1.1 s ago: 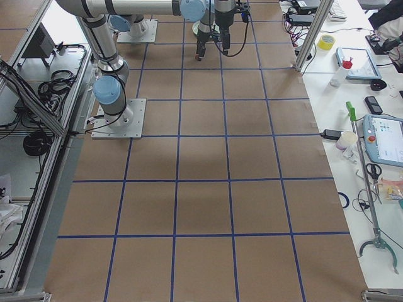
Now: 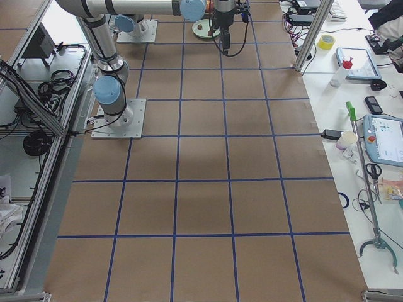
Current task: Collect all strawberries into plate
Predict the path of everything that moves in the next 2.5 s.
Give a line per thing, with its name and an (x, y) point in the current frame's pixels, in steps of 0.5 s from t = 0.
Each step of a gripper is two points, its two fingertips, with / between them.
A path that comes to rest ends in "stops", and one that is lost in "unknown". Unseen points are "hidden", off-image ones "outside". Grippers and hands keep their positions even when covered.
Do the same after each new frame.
robot's left gripper: (212, 30)/(213, 33) (214, 19)/(214, 22) (211, 21)/(211, 24) (215, 14)/(217, 21) outside/(225, 6) outside

